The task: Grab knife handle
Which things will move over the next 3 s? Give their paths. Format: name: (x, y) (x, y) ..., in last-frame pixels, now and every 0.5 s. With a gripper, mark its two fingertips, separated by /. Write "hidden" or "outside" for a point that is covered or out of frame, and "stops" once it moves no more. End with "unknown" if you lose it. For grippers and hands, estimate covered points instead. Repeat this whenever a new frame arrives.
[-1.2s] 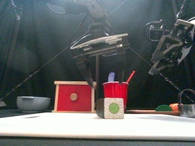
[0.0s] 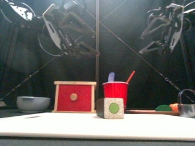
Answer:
left gripper: (95, 35)/(99, 54) (81, 37)/(87, 53) (71, 38)/(77, 53) (73, 39)/(78, 54) (74, 41)/(77, 56) (74, 45)/(76, 58) (72, 47)/(74, 60)
right gripper: (140, 37)/(140, 52) (135, 32)/(133, 47) (131, 29)/(128, 44) (133, 45)/(135, 57) (136, 58)/(142, 68) (134, 59)/(143, 68) (129, 69)/(138, 77)

